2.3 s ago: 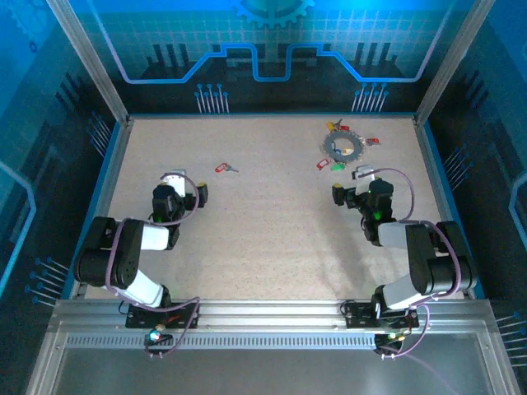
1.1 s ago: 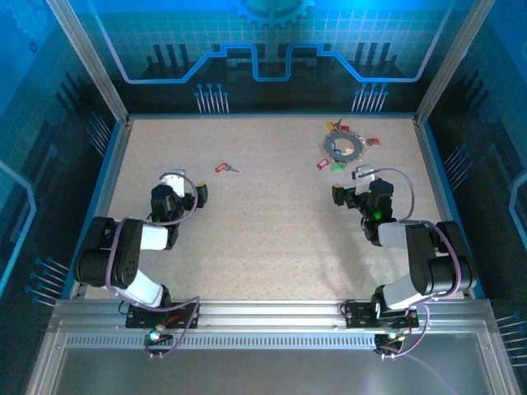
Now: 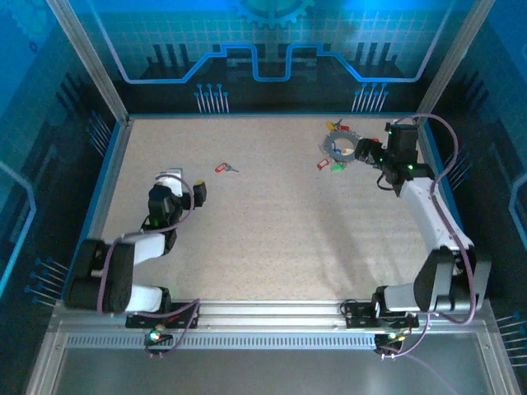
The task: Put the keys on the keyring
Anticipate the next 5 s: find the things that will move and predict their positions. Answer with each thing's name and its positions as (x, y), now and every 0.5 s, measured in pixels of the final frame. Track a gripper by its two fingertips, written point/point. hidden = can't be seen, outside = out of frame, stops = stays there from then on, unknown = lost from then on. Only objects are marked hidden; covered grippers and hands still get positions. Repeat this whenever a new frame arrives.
large metal keyring with tagged keys: (343, 146) (343, 146) (343, 146) (342, 150) (328, 170) (315, 186) stops
robot's left gripper: (171, 182)/(199, 182) (141, 160)/(172, 151) (159, 189)/(186, 178) (158, 190)/(184, 179) (158, 192)/(185, 181) stops
robot's right gripper: (363, 147)/(387, 155) (351, 156)/(373, 164) (329, 143)/(349, 148) (322, 150)/(342, 155) (298, 180)/(319, 184) (305, 193)/(318, 193) (306, 211)/(314, 208) (309, 207)/(315, 204) (308, 209)/(315, 205) (312, 207)/(315, 205) (313, 205)/(313, 204)

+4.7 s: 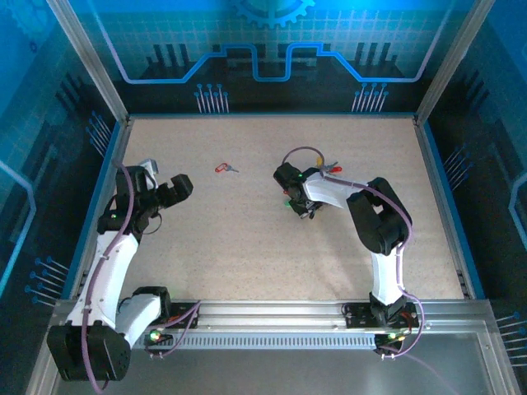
large metal keyring with tagged keys: (313, 188) (313, 188) (313, 188) (312, 188) (312, 187) (308, 189) (290, 202) (272, 216) (257, 228) stops
robot's left gripper: (161, 194)/(186, 182) (161, 194)/(186, 182) (161, 194)/(186, 182) (161, 194)/(186, 182) (159, 190)/(184, 179) (188, 175)/(209, 178) (206, 176)/(221, 188) (242, 207)/(245, 219) (250, 218)/(250, 224) stops
robot's right gripper: (312, 206)/(313, 205) (312, 204)/(315, 202) (313, 203)/(317, 200) (315, 204)/(317, 203) (316, 200)/(316, 200) (302, 189)/(302, 189) (285, 188)/(286, 188) (267, 203)/(267, 203) (258, 214)/(258, 214) (256, 216)/(256, 216) (254, 216)/(254, 216)

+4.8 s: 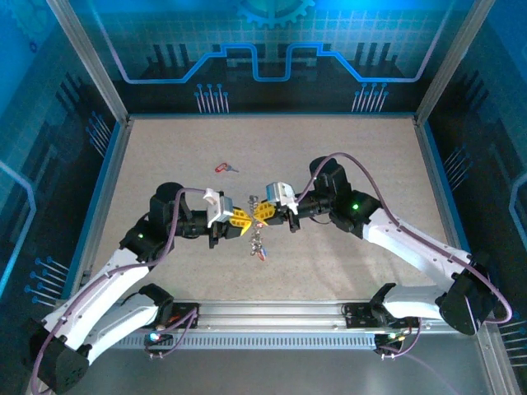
large metal keyring with tagged keys: (256, 228) (256, 229) (254, 233) (249, 233) (249, 234) (252, 237) (256, 243) (266, 249) (265, 248) (263, 243) (270, 239)
robot's left gripper: (251, 220)/(252, 223) (251, 217)/(252, 224) (251, 218)/(251, 218) (247, 217)/(247, 217) (246, 221)/(246, 221) (248, 222)/(248, 223) (248, 221)/(248, 226) (240, 218)/(243, 239) (250, 223)/(250, 238) (248, 211)/(252, 236) (210, 172)/(232, 180)
robot's right gripper: (255, 216)/(255, 216) (253, 216)/(253, 215) (254, 218)/(254, 218) (257, 223)/(256, 214) (259, 225)/(258, 216) (255, 228)/(254, 220) (252, 223)/(252, 223) (263, 232)/(263, 232) (264, 234)/(264, 234) (264, 229)/(264, 229) (274, 227)/(274, 226)

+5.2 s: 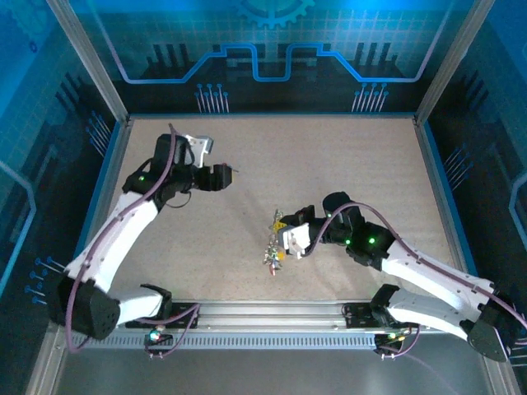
robot's left gripper: (210, 173)/(230, 175) (217, 179)/(228, 175) (219, 174)/(226, 170) (223, 168)/(229, 165) (223, 169)/(229, 166) (221, 165)/(228, 162) (222, 164)/(227, 161) (222, 162)/(228, 159) stops

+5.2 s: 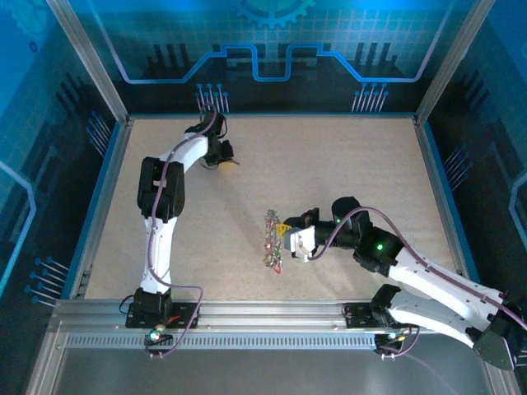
large metal keyring with tagged keys: (273, 240) (274, 240) (278, 233) (279, 229) (278, 229) (280, 229) (280, 231) (280, 234) (282, 234) (284, 234) (284, 230)
key with red tag: (228, 160) (232, 163) (244, 164) (257, 180) (269, 200) (272, 210) (274, 217) (277, 222) (278, 222) (279, 223) (280, 228)
robot's left gripper: (224, 160)/(227, 159) (228, 160)/(229, 160) (239, 156)/(240, 156) (259, 174)/(259, 174) (270, 198)/(271, 198) (273, 208)/(273, 209) (273, 213)/(273, 213) (275, 221)/(275, 221) (275, 217)/(275, 217) (277, 218)/(277, 219) (279, 219)/(279, 219)
robot's right gripper: (278, 228)/(278, 228) (278, 228)/(278, 228) (280, 218)/(280, 218) (278, 216)/(278, 216) (281, 216)/(281, 216) (281, 217)/(281, 217) (282, 220)/(282, 220) (282, 221)/(282, 221) (284, 216)/(284, 216) (286, 213)/(286, 213) (287, 212)/(287, 211)

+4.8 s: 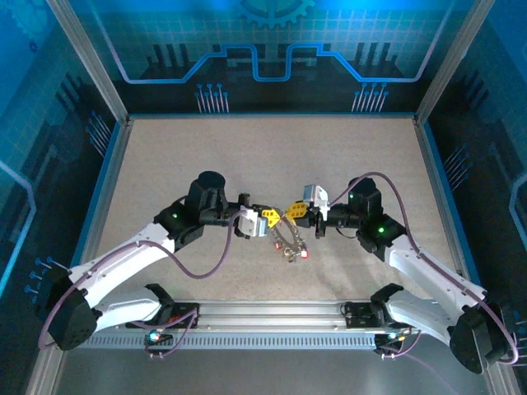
large metal keyring with tagged keys: (286, 235) (283, 224) (287, 222) (292, 221) (295, 222) stops
key with red tag: (279, 223) (281, 237) (270, 239) (240, 242) hidden hidden hidden hidden hidden hidden hidden
robot's left gripper: (278, 218)/(278, 219) (283, 232)/(283, 232) (264, 223)/(264, 223) (237, 238)/(237, 238) (214, 247)/(214, 248) (219, 245)/(219, 245) (226, 241)/(226, 241) (213, 248)/(213, 248) (206, 255)/(206, 256) (225, 248)/(225, 249) (239, 246)/(239, 247)
robot's right gripper: (287, 212)/(287, 212) (288, 209)/(288, 209) (293, 205)/(293, 205) (298, 203)/(298, 203) (299, 203)/(299, 203) stops

